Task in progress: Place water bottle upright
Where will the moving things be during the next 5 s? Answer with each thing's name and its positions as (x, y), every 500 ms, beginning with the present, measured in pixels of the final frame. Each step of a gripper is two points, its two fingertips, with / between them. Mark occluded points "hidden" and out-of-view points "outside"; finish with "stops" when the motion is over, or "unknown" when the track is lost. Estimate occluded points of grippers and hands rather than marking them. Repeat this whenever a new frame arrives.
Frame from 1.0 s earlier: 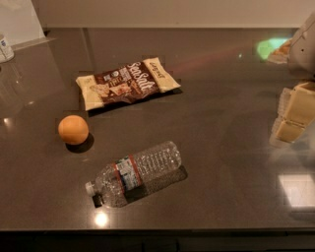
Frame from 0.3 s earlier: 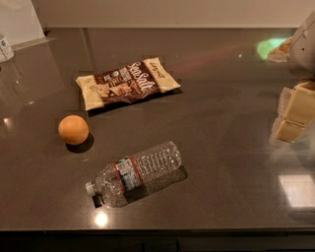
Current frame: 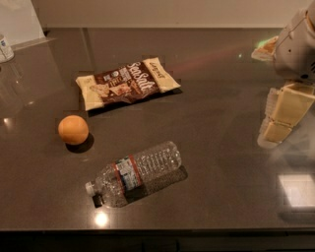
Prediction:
clear plastic water bottle: (135, 172) (135, 172) (135, 172) (135, 172) (135, 172) (135, 172) (135, 172) (135, 172) (134, 169) (142, 156) (155, 128)
robot gripper: (265, 144)/(254, 56) (236, 147)/(216, 58) (207, 155)/(180, 70) (185, 167)/(154, 85) (172, 181)/(144, 99) (159, 194)/(134, 113) (152, 203)/(130, 125) (148, 201)/(132, 136) (144, 183)/(135, 157) (149, 169)/(143, 143) (160, 142)/(156, 115)

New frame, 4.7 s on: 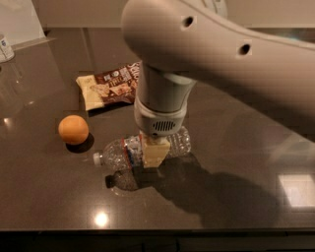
clear plastic water bottle: (144, 150) (160, 117) (180, 90) (195, 71) (197, 63) (198, 60) (196, 67) (194, 76) (192, 84) (192, 89) (192, 92)
robot gripper: (150, 163)/(146, 137) (165, 132)/(161, 104) (180, 107)/(180, 78) (190, 89)/(195, 63) (189, 82)/(194, 60) (188, 79)/(192, 61) (185, 86)/(189, 68) (184, 94)/(188, 77) (183, 100)/(187, 83) (184, 104)/(188, 88) (184, 105)/(188, 91)

